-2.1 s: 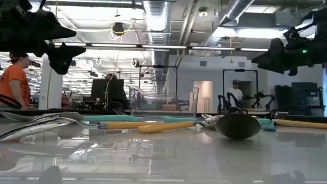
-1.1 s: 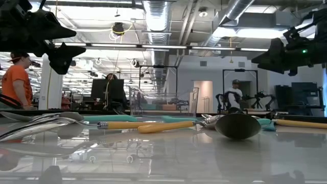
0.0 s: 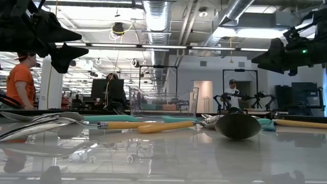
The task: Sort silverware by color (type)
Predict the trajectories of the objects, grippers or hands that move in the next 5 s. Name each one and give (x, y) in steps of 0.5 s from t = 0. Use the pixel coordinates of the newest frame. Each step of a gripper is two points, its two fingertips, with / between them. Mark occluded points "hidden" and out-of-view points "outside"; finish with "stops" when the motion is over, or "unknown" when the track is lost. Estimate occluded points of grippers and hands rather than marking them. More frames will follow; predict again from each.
robot's left gripper: (88, 52)/(82, 40) (89, 52)/(84, 41) (90, 53)/(87, 42) (90, 54)/(89, 42) (91, 41)/(89, 28) (86, 20)/(83, 5) (87, 7)/outside outside outside stops
robot's right gripper: (251, 63)/(258, 67) (251, 63)/(258, 67) (252, 61)/(258, 69) (251, 62)/(258, 71) (250, 49)/(254, 59) (259, 29)/(263, 39) (247, 28)/(251, 37) (237, 42)/(237, 51) (277, 76)/(280, 80) (282, 86)/(285, 86) (301, 110)/(300, 107)

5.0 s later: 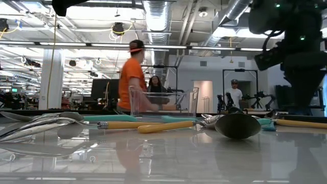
yellow-handled fork: (285, 122) (285, 122) (288, 122) (290, 122) (290, 122) (290, 122) (290, 122) (289, 121) (284, 115) (275, 98) (263, 67)
teal-handled spoon: (270, 121) (270, 121) (274, 121) stops
robot's right gripper: (301, 110)/(300, 107) (283, 114)/(283, 111) (285, 121)/(286, 118) (281, 107)/(283, 106) (293, 120)/(294, 116) (303, 129)/(304, 126) (307, 129)/(308, 127) (306, 128)/(306, 128) (294, 120)/(295, 119) (281, 102)/(282, 102) (265, 68)/(265, 70)

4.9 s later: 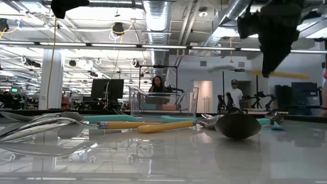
yellow-handled fork: (260, 73) (276, 45) (302, 15) hidden hidden hidden hidden hidden hidden hidden hidden
robot's left gripper: (89, 4)/outside (89, 4)/outside (89, 4)/outside (89, 7)/outside (89, 10)/outside (93, 13)/(95, 0) stops
robot's right gripper: (265, 75)/(265, 77) (282, 47)/(281, 51) (318, 14)/(314, 21) outside outside outside outside outside outside outside outside

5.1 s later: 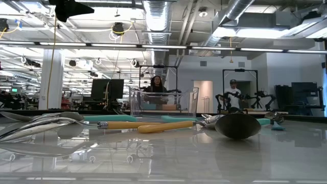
robot's right gripper: outside outside (275, 13)/(275, 19) (278, 53)/(277, 55) (308, 48)/(307, 52) (314, 43)/(313, 48) (318, 40)/(316, 46) (323, 37)/(321, 43) (304, 44)/(302, 49) (321, 65)/(317, 69) outside

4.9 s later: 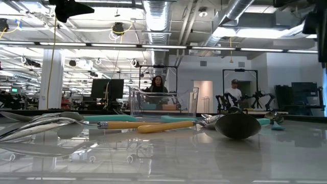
yellow-handled spoon: (180, 125) (180, 125) (180, 125) (180, 125) (180, 125) (180, 125) (180, 125) (181, 125) (182, 125) (182, 125) (187, 125)
robot's right gripper: outside (326, 53)/(322, 58) (237, 59)/(234, 62) (197, 61)/(190, 63) (186, 84)/(179, 85) (181, 90)/(184, 94) (184, 112)/(189, 112) (190, 121)/(195, 120) (188, 120)/(193, 118) (190, 123)/(195, 121) (190, 129)/(195, 126)

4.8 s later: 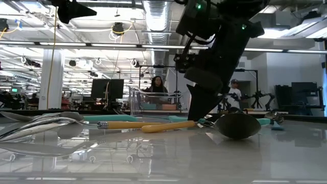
teal-handled fork: (198, 121) (190, 120) (181, 105) (171, 90) (163, 76) (161, 66) (163, 68) (160, 79) (161, 88) (167, 101) (169, 103)
yellow-handled spoon: (182, 125) (194, 125) (200, 125) (206, 125) (211, 126) stops
robot's right gripper: (189, 127)/(194, 124) (192, 128)/(194, 127) (186, 123)/(188, 122) (183, 112)/(185, 112) (154, 72)/(156, 72) (159, 68)/(160, 68) (161, 69)/(162, 69) (156, 80)/(157, 80) (160, 89)/(161, 89) (163, 102)/(165, 102) (167, 104)/(168, 104)

